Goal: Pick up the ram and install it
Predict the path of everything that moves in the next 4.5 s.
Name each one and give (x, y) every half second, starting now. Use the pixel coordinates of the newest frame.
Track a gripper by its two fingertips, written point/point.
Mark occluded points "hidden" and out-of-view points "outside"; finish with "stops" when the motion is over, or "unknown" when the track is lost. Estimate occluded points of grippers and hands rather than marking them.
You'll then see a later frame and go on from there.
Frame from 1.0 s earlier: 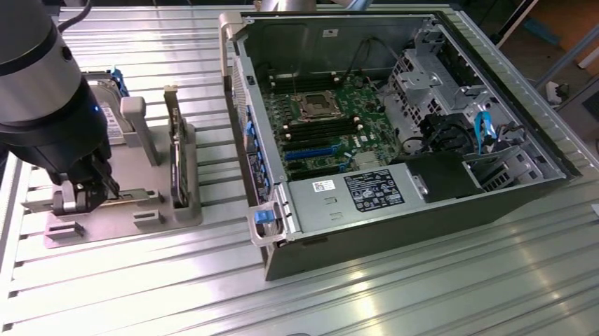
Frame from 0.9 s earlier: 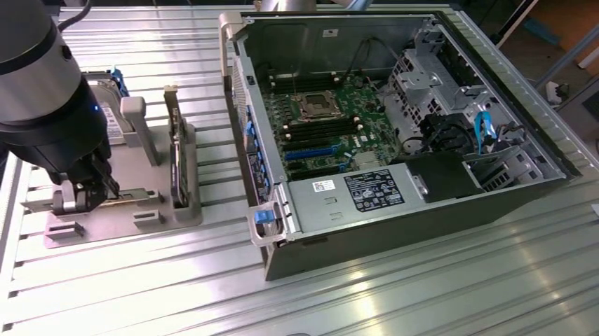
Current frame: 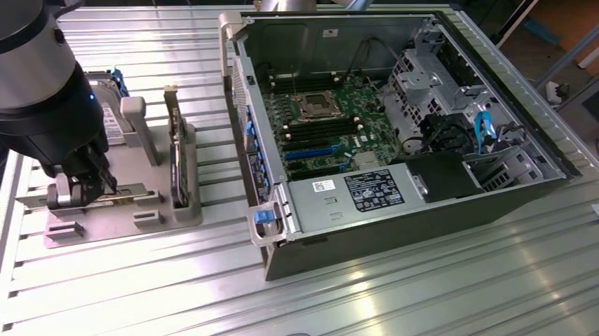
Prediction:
green RAM stick: (81, 197) (80, 193) (76, 190) (72, 187) (69, 183) (66, 179) (62, 175) (58, 171) (54, 167) (50, 162)
gripper: (107, 187)/(107, 188) (105, 183)/(105, 185) (103, 180)/(103, 182) (101, 176)/(100, 178) (98, 172)/(98, 174) (96, 168)/(96, 170) (93, 164)/(93, 166) (90, 159)/(90, 160) (87, 153)/(87, 155) (85, 150)/(85, 152)

